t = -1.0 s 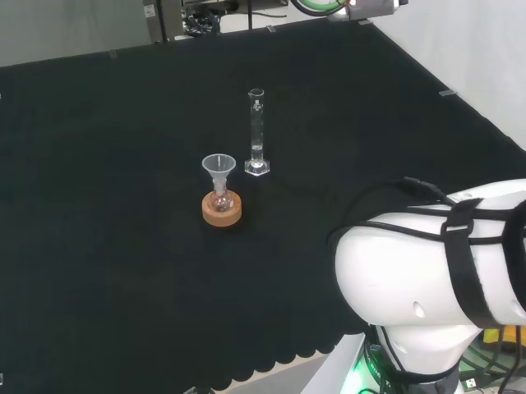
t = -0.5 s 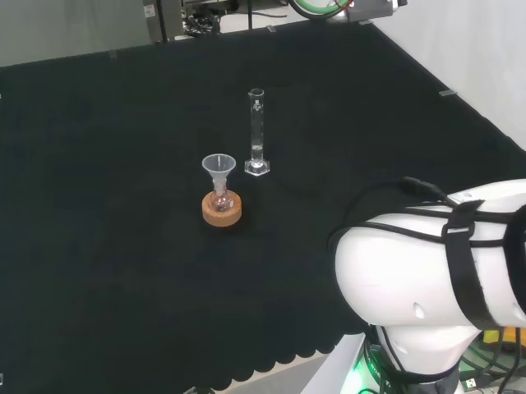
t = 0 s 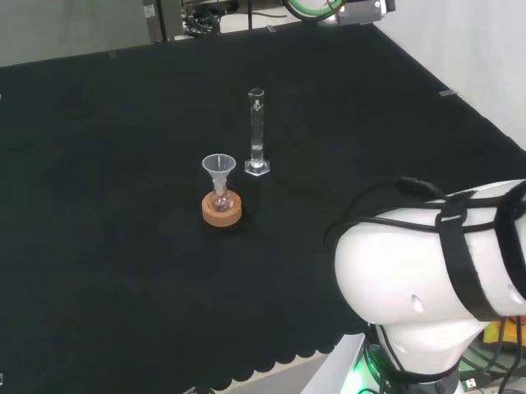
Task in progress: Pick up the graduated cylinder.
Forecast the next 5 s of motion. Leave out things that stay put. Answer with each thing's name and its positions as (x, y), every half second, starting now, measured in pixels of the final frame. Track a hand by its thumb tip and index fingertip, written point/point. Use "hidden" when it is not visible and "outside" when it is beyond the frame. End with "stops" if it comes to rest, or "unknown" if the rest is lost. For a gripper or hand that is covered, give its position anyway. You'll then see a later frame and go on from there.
white and black robot hand: outside outside outside (273, 44)/(280, 19) (271, 59)/(276, 31) (269, 74)/(273, 42) (269, 93)/(271, 57) (269, 118)/(268, 77) (263, 134)/(261, 93) (256, 142)/(257, 104) (253, 144)/(255, 107)

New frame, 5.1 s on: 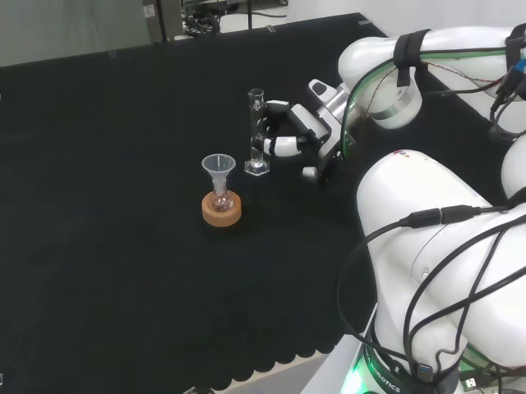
glass graduated cylinder: (257, 133) (257, 133) (257, 133) (257, 133) (257, 133) (257, 133) (258, 133) (258, 134) (263, 128) (272, 117) (280, 120)
white and black robot hand: (252, 144)/(255, 107) (253, 140)/(256, 105) (252, 140)/(255, 105) (249, 141)/(249, 109) (245, 141)/(244, 113) (243, 141)/(242, 117) (243, 140)/(243, 119) (243, 138)/(245, 122) (248, 133)/(251, 118) (256, 126)/(259, 111) (264, 130)/(265, 112)

